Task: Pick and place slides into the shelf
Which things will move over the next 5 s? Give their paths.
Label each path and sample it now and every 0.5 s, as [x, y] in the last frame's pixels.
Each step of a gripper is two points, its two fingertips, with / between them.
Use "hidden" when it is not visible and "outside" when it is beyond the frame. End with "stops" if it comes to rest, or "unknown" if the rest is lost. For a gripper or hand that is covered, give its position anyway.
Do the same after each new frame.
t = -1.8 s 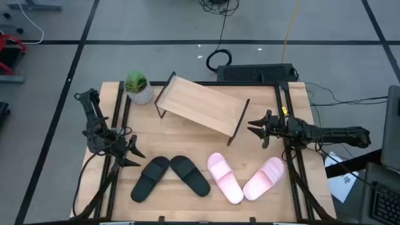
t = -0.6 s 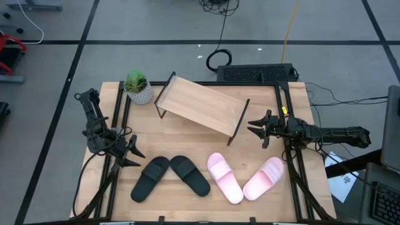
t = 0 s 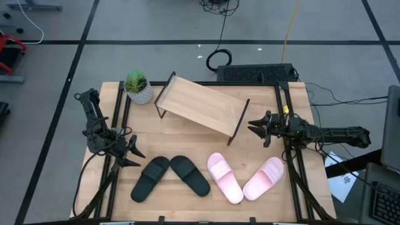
robot's left gripper: [145, 159]/[141, 167] [145, 158]/[140, 166] [145, 153]/[141, 162] [133, 124]/[128, 131] [128, 116]/[122, 122] [131, 122]/[129, 132] [131, 170]/[135, 177] [128, 178]/[133, 186] [132, 177]/[137, 184] [130, 173]/[137, 178] [134, 175]/[140, 182]
robot's right gripper: [248, 127]/[248, 123] [262, 106]/[262, 103] [272, 103]/[270, 101] [288, 102]/[285, 98] [300, 101]/[297, 95] [305, 97]/[302, 92] [305, 98]/[302, 93] [302, 99]/[299, 93] [301, 99]/[298, 93] [300, 99]/[297, 94] [298, 100]/[295, 94]

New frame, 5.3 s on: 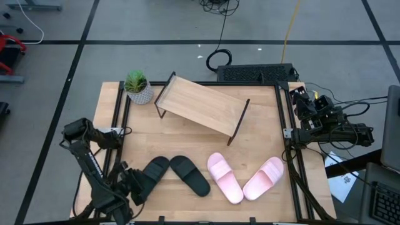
black slide sandal: [150, 179] [150, 179] [150, 179] [150, 179] [150, 179] [150, 179] [150, 178] [150, 177] [157, 144] [163, 111] [174, 96]
robot's left gripper: [140, 171]/[144, 179] [139, 174]/[143, 183] [143, 174]/[145, 182] [147, 175]/[149, 184] [149, 174]/[151, 182] [149, 169]/[150, 177] [151, 171]/[151, 174] [149, 172]/[149, 172] [150, 153]/[150, 153] [162, 104]/[162, 104] [180, 78]/[180, 78]

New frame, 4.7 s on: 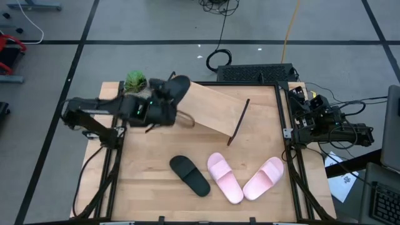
black slide sandal: [171, 98] [176, 94] [178, 91] [175, 91] stops
robot's left gripper: [170, 90]/[170, 90] [180, 79]/[180, 79] [179, 82]/[179, 82] [177, 82]/[177, 82] [176, 83]/[176, 83] [175, 85]/[175, 85] [176, 84]/[176, 88] [176, 84]/[176, 90] [173, 83]/[173, 92] [169, 96]/[170, 106] [169, 143]/[170, 152]

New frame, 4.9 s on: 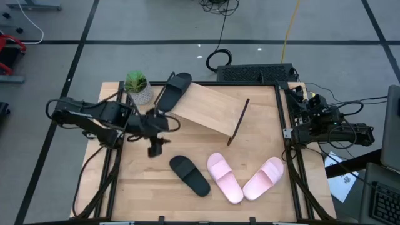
robot's left gripper: [169, 133]/[170, 143] [174, 168]/[176, 177] [174, 171]/[179, 178] [176, 168]/[181, 175] [181, 174]/[186, 181] [189, 177]/[192, 185] [202, 188]/[205, 194] [195, 193]/[200, 197] [205, 196]/[209, 200] [200, 181]/[205, 185] [196, 179]/[201, 182]
robot's right gripper: [287, 95]/[286, 90] [288, 94]/[286, 90] [288, 94]/[286, 90] [288, 94]/[287, 90] [288, 94]/[287, 90] [288, 94]/[287, 89] [287, 95]/[286, 90] [284, 96]/[284, 91] [284, 96]/[284, 91] [283, 96]/[283, 91] [280, 97]/[279, 93]

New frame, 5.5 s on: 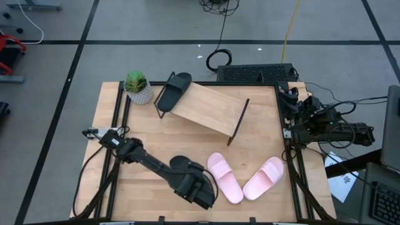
robot's left gripper: [190, 179]/[194, 182] [195, 182]/[199, 186] [191, 180]/[195, 185] [190, 176]/[194, 180] [189, 175]/[193, 179] [187, 173]/[191, 177] [181, 172]/[185, 176] [182, 171]/[186, 175] [182, 171]/[184, 173] [183, 170]/[184, 171] [184, 169]/[184, 169]

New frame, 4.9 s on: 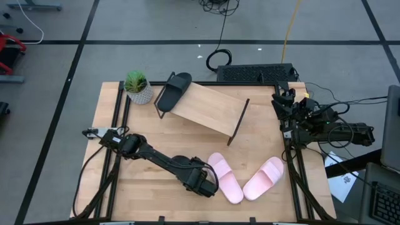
black slide sandal: [190, 176] [189, 172] [191, 173] [196, 173] [198, 164] [197, 143] [193, 123] [188, 104] [193, 102] [198, 100] [201, 98]
robot's left gripper: [184, 170]/[184, 170] [185, 167]/[185, 167] [185, 168]/[185, 168] [186, 166]/[186, 166] [188, 155]/[188, 155] [187, 133]/[187, 133] [187, 110]/[187, 110] [185, 94]/[185, 94] [201, 85]/[201, 85] [203, 88]/[203, 88] [199, 86]/[199, 86]
robot's right gripper: [272, 101]/[272, 96] [271, 101]/[271, 96] [270, 102]/[270, 97] [270, 102]/[270, 97] [270, 101]/[270, 96] [270, 100]/[271, 95] [270, 96]/[271, 91] [265, 92]/[267, 88] [270, 87]/[273, 83] stops

